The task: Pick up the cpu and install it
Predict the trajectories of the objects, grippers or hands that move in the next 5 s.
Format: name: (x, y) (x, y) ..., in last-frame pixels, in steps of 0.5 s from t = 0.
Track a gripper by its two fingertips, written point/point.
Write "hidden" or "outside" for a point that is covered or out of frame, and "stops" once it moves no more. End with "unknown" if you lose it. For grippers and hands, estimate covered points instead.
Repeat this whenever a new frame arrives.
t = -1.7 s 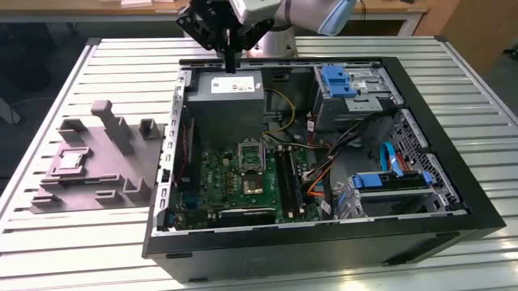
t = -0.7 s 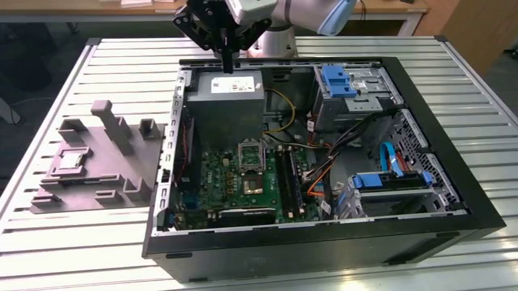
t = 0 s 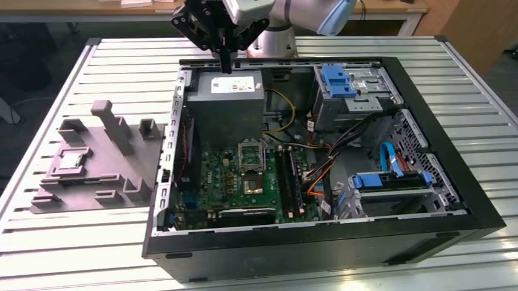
gripper: (228, 72)/(228, 72) (226, 72)/(226, 72) (224, 72)/(223, 72) (222, 73)/(222, 73) (222, 73)/(222, 73) (221, 73)/(221, 73) stops

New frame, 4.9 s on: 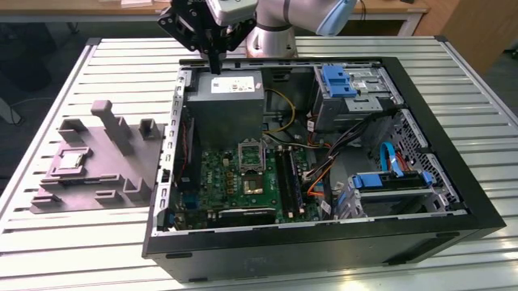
gripper: (217, 73)/(217, 73) (217, 73)/(216, 73) (216, 73)/(216, 73) (215, 74)/(214, 74) (214, 74)/(214, 74) (213, 74)/(212, 74) (210, 74)/(210, 74) (209, 74)/(209, 74) stops

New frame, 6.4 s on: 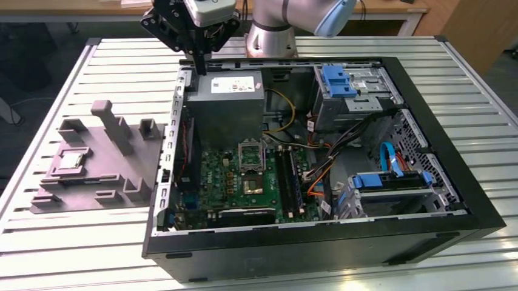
gripper: (204, 74)/(203, 74) (204, 74)/(203, 74) (201, 74)/(201, 74) (199, 75)/(199, 75) (197, 75)/(197, 75) (196, 75)/(196, 75) (196, 75)/(196, 75) (195, 75)/(195, 75) (193, 75)/(193, 75) stops

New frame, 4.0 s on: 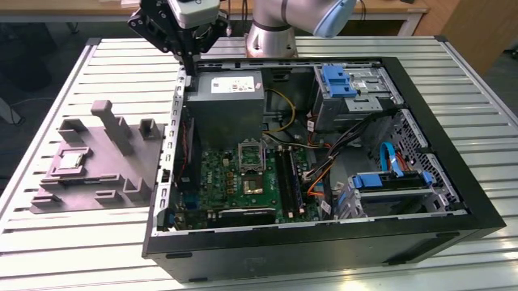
gripper: (193, 75)/(193, 75) (191, 75)/(191, 75) (190, 75)/(190, 75) (189, 75)/(189, 75) (188, 75)/(188, 75) (187, 75)/(187, 75) (187, 76)/(186, 76) stops

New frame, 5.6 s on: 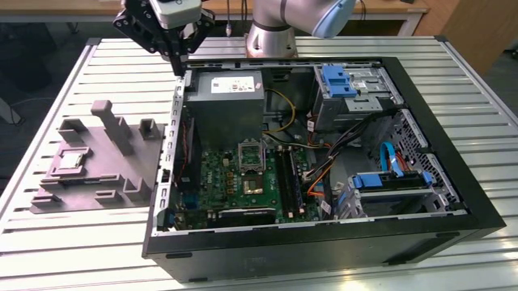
gripper: (182, 76)/(181, 76) (181, 76)/(181, 76) (180, 76)/(180, 76) (177, 76)/(177, 76) (176, 76)/(175, 76) (174, 76)/(174, 76) (172, 76)/(172, 76) (171, 76)/(171, 76) (171, 76)/(170, 76) (168, 76)/(168, 76) (166, 76)/(166, 76)

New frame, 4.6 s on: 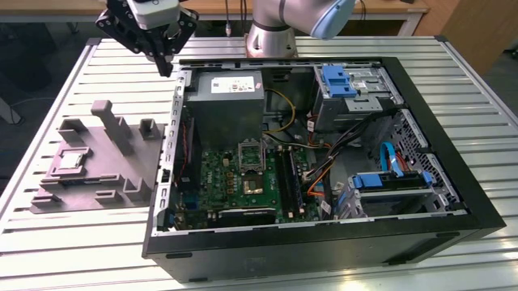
gripper: (168, 76)/(167, 76) (166, 76)/(165, 76) (164, 77)/(163, 77) (162, 77)/(161, 77) (160, 77)/(160, 77) (159, 77)/(159, 77) (158, 77)/(157, 77) (157, 77)/(156, 77) stops

